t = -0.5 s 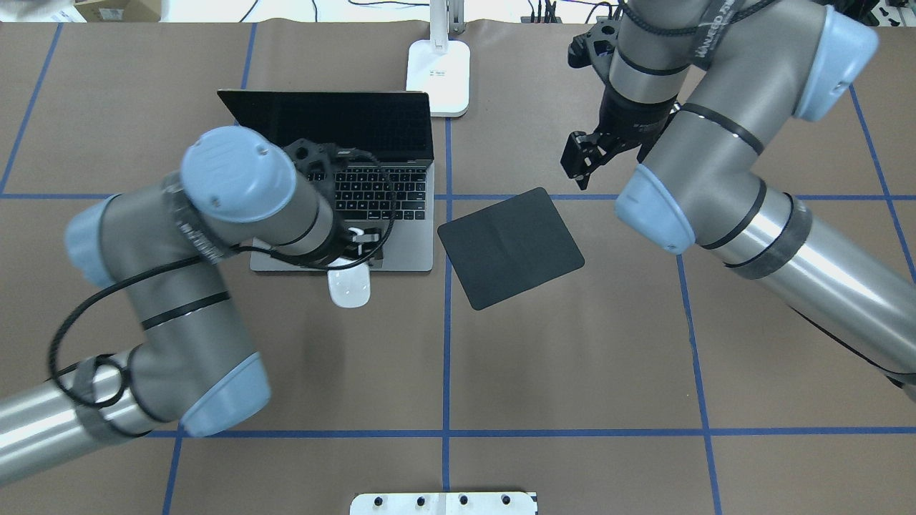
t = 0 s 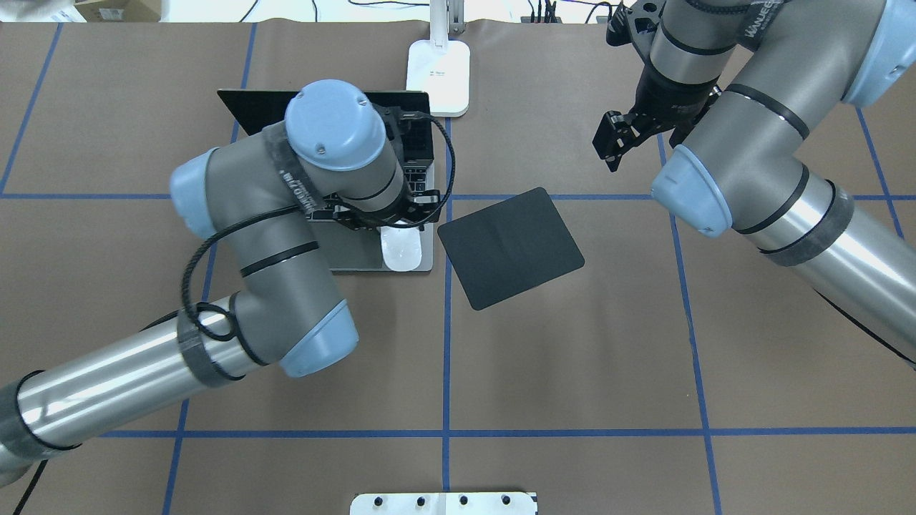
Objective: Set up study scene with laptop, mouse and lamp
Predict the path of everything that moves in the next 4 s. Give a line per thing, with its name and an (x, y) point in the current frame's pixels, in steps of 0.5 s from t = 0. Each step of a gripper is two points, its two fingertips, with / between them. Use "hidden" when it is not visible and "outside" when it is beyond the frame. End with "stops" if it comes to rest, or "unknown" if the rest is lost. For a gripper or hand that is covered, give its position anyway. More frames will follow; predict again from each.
white computer mouse: (401, 240) (430, 231) (459, 222) (479, 217) (478, 219) stops
robot's left gripper: (393, 223)/(429, 220) (435, 208)/(470, 204) (455, 204)/(490, 200) (461, 209)/(498, 206) (419, 220)/(471, 216) (250, 211)/(307, 221) outside/(49, 153) outside outside
robot's right gripper: (616, 165)/(674, 148) (622, 162)/(681, 145) (627, 165)/(684, 147) (634, 160)/(689, 143) (707, 91)/(770, 80) (826, 94)/(890, 85) (883, 130)/outside (905, 145)/outside outside

